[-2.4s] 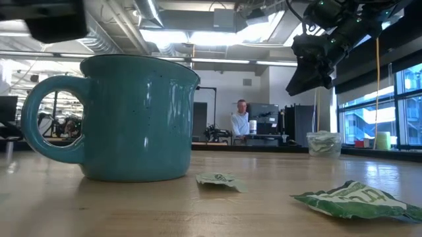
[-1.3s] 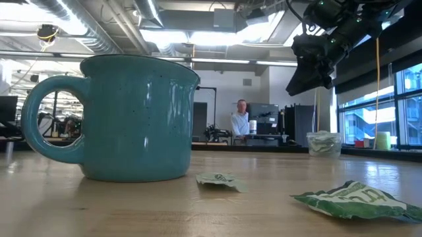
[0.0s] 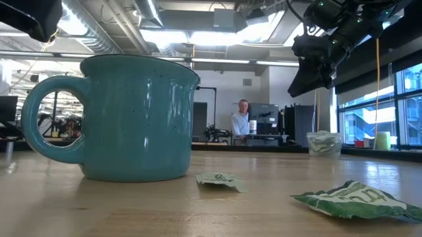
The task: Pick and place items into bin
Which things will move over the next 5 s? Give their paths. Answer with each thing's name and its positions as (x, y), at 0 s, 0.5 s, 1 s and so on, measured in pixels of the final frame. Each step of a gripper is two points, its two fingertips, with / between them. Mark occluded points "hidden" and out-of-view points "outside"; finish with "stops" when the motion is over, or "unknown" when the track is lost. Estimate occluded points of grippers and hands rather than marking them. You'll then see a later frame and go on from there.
small pale paper scrap: hidden hidden hidden (120, 32) (171, 45) (224, 52) (235, 47) (233, 41) (229, 40) stops
robot's left gripper: outside outside outside (86, 51)/(86, 51) (175, 38)/(175, 38) (237, 43)/(237, 43) (244, 37)/(244, 37) (240, 31)/(240, 31) (236, 30)/(236, 30) stops
robot's right gripper: (289, 93)/(291, 96) (289, 93)/(291, 96) (289, 93)/(291, 96) (280, 84)/(282, 87) (260, 41)/(258, 44) (242, 57)/(242, 59) (242, 57)/(243, 60) (238, 44)/(239, 49) (237, 40)/(238, 45) (236, 32)/(237, 37) (236, 31)/(236, 33)

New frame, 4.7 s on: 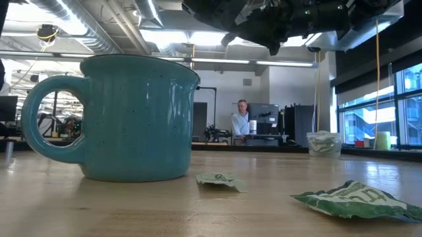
small pale paper scrap: (228, 40) (228, 40) (236, 43) (281, 81) (311, 113) (319, 127) (322, 132) (322, 132) (322, 132) hidden (322, 132)
robot's left gripper: (235, 29)/(235, 29) (234, 31)/(234, 31) (230, 32)/(234, 34) (207, 54)/(210, 53) (208, 60)/(210, 57) (207, 60)/(208, 57) (212, 52)/(212, 48) (206, 53)/(204, 49) (206, 47)/(203, 42) outside outside
robot's right gripper: (236, 29)/(236, 35) (236, 33)/(236, 34) (237, 39)/(237, 39) (286, 75)/(286, 75) (319, 111)/(319, 111) (323, 128)/(324, 128) (314, 111)/(319, 112) (307, 47)/(304, 55) (331, 52)/(310, 64) (347, 116)/(311, 124) (360, 202)/(325, 194)

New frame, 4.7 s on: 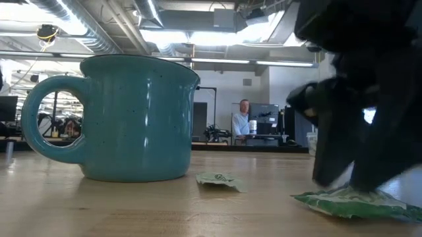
green tea bag wrapper: (358, 201) (353, 200) (358, 147) (320, 74) (321, 98) (323, 122) (324, 135) stops
robot's left gripper: outside outside (137, 17)/(133, 8) (119, 41)/(114, 34) (114, 42)/(112, 38) (114, 44)/(111, 40) (113, 48)/(111, 43) (113, 51)/(110, 46) stops
robot's right gripper: (355, 180)/(319, 175) (367, 209)/(342, 202) (376, 191)/(376, 190) (322, 74)/(322, 74) (332, 90)/(332, 90) (325, 119)/(326, 119) (326, 137)/(326, 137) (310, 123)/(315, 122) (275, 83)/(273, 87) (260, 101)/(251, 104) (220, 157)/(211, 154)

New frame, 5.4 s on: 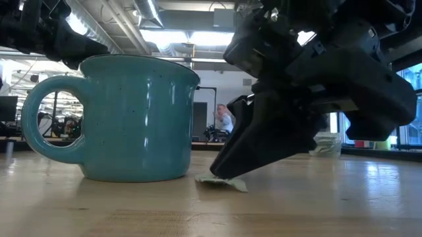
pale green printed wrapper piece: (222, 181) (221, 172) (279, 107) (313, 84) (319, 114) (321, 126) (322, 134) stops
robot's left gripper: (112, 55)/(110, 51) (112, 55)/(110, 51) (112, 55)/(110, 51) (112, 55)/(110, 51) (112, 55)/(110, 51) (112, 55)/(110, 51) (113, 56)/(111, 52) (115, 55)/(116, 52) (120, 53)/(121, 50) (122, 52)/(122, 48) (123, 57)/(124, 54)
robot's right gripper: (221, 177)/(215, 174) (226, 194)/(225, 193) (269, 91)/(269, 91) (324, 80)/(324, 80) (322, 120)/(322, 120) (329, 133)/(329, 133) (321, 128)/(326, 128) (326, 100)/(332, 101) (331, 92)/(335, 95) stops

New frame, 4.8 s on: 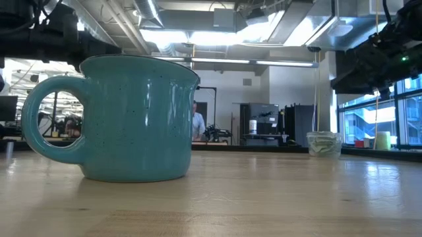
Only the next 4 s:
robot's left gripper: (123, 56)/(124, 53) (123, 63)/(124, 60) (123, 65)/(124, 62) stops
robot's right gripper: (332, 88)/(336, 92) (333, 89)/(336, 92) (327, 86)/(330, 89) stops

